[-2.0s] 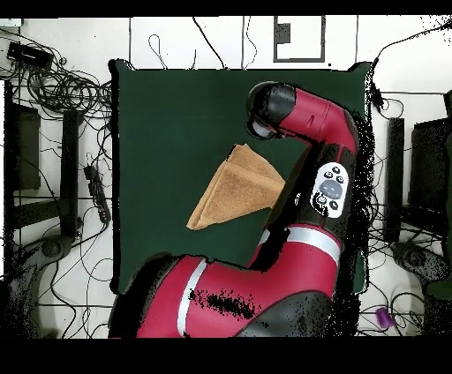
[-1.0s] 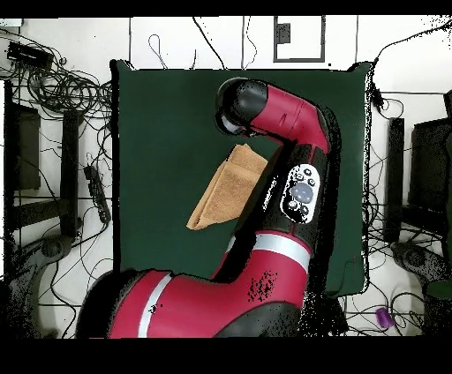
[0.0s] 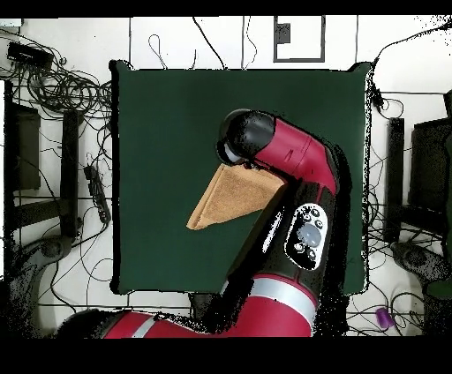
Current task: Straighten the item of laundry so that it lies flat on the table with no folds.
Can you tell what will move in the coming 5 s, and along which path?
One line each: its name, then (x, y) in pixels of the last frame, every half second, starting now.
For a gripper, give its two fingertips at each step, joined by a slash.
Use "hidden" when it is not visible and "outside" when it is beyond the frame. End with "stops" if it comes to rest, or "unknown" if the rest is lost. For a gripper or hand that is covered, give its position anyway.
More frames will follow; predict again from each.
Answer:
orange towel: (238, 188) (238, 188) (238, 188) (238, 188) (238, 188) (238, 188) (238, 188) (238, 188) (238, 187) (238, 180) (235, 163)
gripper: (247, 146)/(255, 159) (252, 151)/(259, 164) (252, 151)/(259, 164) (251, 148)/(258, 160) (249, 148)/(255, 160) (246, 151)/(252, 162) (246, 150)/(252, 161) (251, 155)/(251, 155) (251, 155)/(251, 155) (253, 153)/(253, 153) (258, 152)/(258, 152)

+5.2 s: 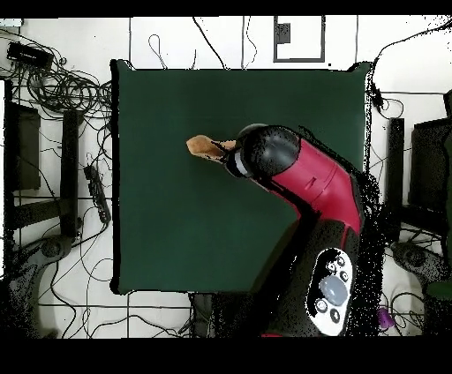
orange towel: (234, 155) (235, 160) (239, 162) (240, 163) (241, 168) (241, 175) (240, 180) (239, 184) stops
gripper: (258, 156)/(258, 156) (257, 170)/(257, 170) (260, 174)/(260, 174) (266, 173)/(266, 173) (265, 178)/(265, 178) (256, 193)/(256, 193) (252, 208)/(252, 208) (252, 217)/(252, 217) (251, 221)/(251, 221) (244, 220)/(244, 220) (238, 218)/(238, 218)

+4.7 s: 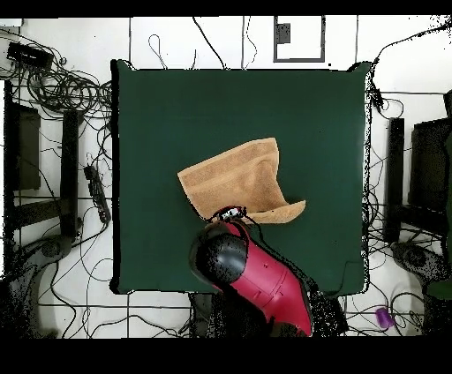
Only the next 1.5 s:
orange towel: (237, 186) (237, 187) (237, 189) (236, 198)
gripper: (243, 218)/(243, 218) (238, 219)/(238, 219) (240, 223)/(240, 223) (248, 232)/(248, 232)

